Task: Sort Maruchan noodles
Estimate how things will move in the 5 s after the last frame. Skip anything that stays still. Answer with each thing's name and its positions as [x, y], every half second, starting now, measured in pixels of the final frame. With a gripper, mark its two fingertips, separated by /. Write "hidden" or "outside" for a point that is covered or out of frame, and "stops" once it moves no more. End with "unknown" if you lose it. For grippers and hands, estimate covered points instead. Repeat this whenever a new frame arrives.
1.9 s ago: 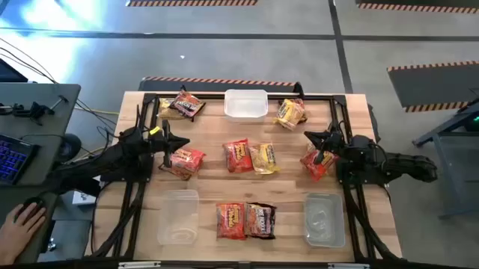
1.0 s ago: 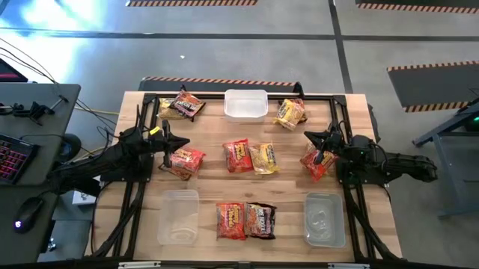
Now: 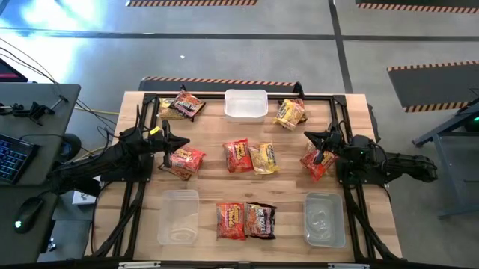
red noodle packet: [319, 161] [319, 161] [319, 161] [319, 161] [319, 161] [319, 161] [319, 162] [317, 162] [309, 158] [297, 154] [295, 150]
yellow noodle packet: [320, 157] [320, 157] [320, 157] [320, 157] [320, 157] [320, 157] [320, 157] [319, 158] [308, 153] [294, 149] [292, 147]
robot's right gripper: [304, 133]/[304, 133] [307, 127]/[307, 127] [306, 129]/[306, 129] [311, 121]/[311, 121] [308, 138]/[311, 135] [313, 148]/[321, 144] [324, 156]/[330, 155] [323, 158]/[323, 158] [305, 152]/[305, 152] [303, 151]/[306, 149] [297, 155]/[307, 155]

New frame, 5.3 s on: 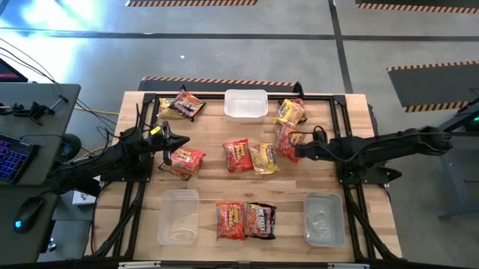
red noodle packet: [291, 144] [290, 144] [288, 143] [283, 142] [276, 137] [275, 137] [276, 136] [269, 135] [264, 133] [256, 119] [254, 103]
yellow noodle packet: [288, 141] [287, 141] [287, 141] [285, 140] [285, 140] [285, 140] [284, 140] [280, 140] stops
red noodle packet: [238, 156] [238, 156] [238, 156] [238, 156] [236, 156] [236, 156] [235, 156] [230, 158] [226, 160] stops
yellow noodle packet: [263, 158] [263, 158] [263, 158] [263, 159] [260, 161] [260, 161] [260, 160] [255, 160] [252, 163] stops
robot's right gripper: [296, 149]/[305, 150] [294, 142]/[302, 144] [295, 140]/[300, 143] [292, 141]/[293, 141] [283, 124]/[283, 124] [280, 139]/[288, 138] [278, 138]/[289, 138] [268, 139]/[277, 139] [267, 138]/[269, 138] [263, 113]/[265, 112] [259, 102]/[261, 102]

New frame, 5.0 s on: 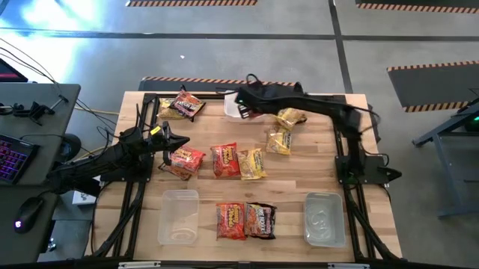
red noodle packet: [253, 104] [261, 98] [265, 100] stops
yellow noodle packet: [278, 140] [278, 140] [278, 140] [278, 140] [278, 140] [278, 140] [279, 141] [280, 141] [283, 149] [297, 156] [306, 160]
robot's right gripper: [258, 103]/[260, 102] [264, 100]/[266, 99] [263, 103]/[268, 101] [261, 106]/[266, 103] [268, 105]/[272, 103] [266, 97]/[272, 93] [271, 127]/[271, 127] [278, 139]/[278, 139] [288, 151]/[288, 151] [307, 161]/[307, 161] [304, 154]/[304, 154]

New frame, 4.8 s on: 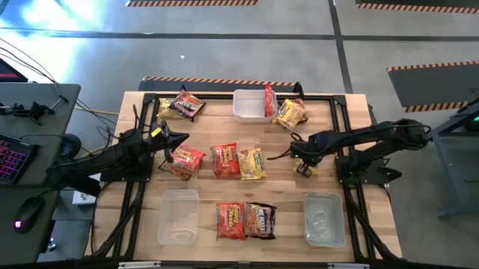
black noodle packet: [187, 105] [187, 105] [187, 104] [188, 104] [188, 104] [198, 111] [210, 123] [214, 132] [216, 135] [220, 133] [217, 131]
robot's left gripper: [190, 135]/[190, 136] [190, 125]/[190, 125] [195, 118]/[199, 123] [190, 113]/[196, 119] [188, 115]/[192, 120] [196, 117]/[196, 117] [206, 125]/[206, 125] [214, 132]/[214, 132] [217, 132]/[217, 132] [216, 128]/[217, 130] [201, 124]/[202, 130]
robot's right gripper: [309, 160]/[309, 160] [283, 138]/[283, 138] [277, 135]/[277, 135] [277, 135]/[277, 135] [277, 135]/[277, 135] [274, 132]/[275, 129] [244, 136]/[248, 122] [224, 137]/[224, 122] [222, 140]/[220, 127] [223, 136]/[222, 132] [234, 130]/[234, 125]

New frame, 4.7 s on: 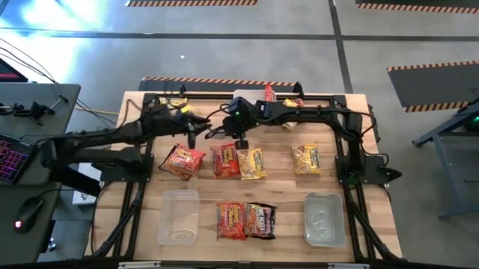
black noodle packet: [222, 132] [214, 131] [205, 129] [200, 127] [198, 125] [200, 125] [204, 126] [215, 129] [226, 133] [233, 135] [237, 136]
robot's left gripper: [210, 121]/[211, 125] [198, 127]/[198, 133] [196, 125]/[197, 134] [193, 125]/[192, 138] [193, 123]/[192, 136] [202, 122]/[201, 135] [203, 126]/[203, 130] [211, 132]/[211, 135] [225, 131]/[225, 135] [231, 131]/[231, 134] [231, 132]/[231, 136]
robot's right gripper: [226, 134]/[225, 130] [236, 127]/[235, 123] [219, 128]/[218, 123] [211, 129]/[210, 124] [210, 127]/[209, 122] [210, 128]/[210, 123] [213, 126]/[214, 118] [232, 130]/[234, 112] [230, 140]/[231, 123] [235, 143]/[236, 127] [235, 140]/[235, 133]

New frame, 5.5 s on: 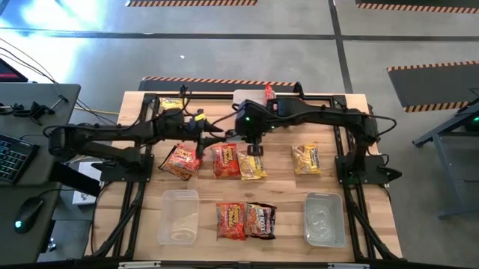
black noodle packet: [241, 135] [280, 157] [307, 216] [324, 227] [328, 233] [329, 236] stops
robot's left gripper: [223, 131]/[223, 140] [216, 133]/[216, 141] [216, 132]/[216, 140] [216, 129]/[216, 136] [216, 129]/[216, 136] [215, 128]/[216, 135] [215, 128]/[216, 135] [216, 130]/[216, 137] [213, 139]/[214, 145] [213, 141]/[214, 146] [223, 144]/[224, 149]
robot's right gripper: [243, 140]/[243, 135] [271, 179]/[271, 175] [315, 224]/[315, 219] [325, 234]/[326, 229] [326, 237]/[327, 232] [326, 240]/[328, 231] [331, 244]/[332, 230] [323, 222]/[325, 212] [290, 194]/[290, 194] [270, 169]/[270, 169] [264, 171]/[266, 164]

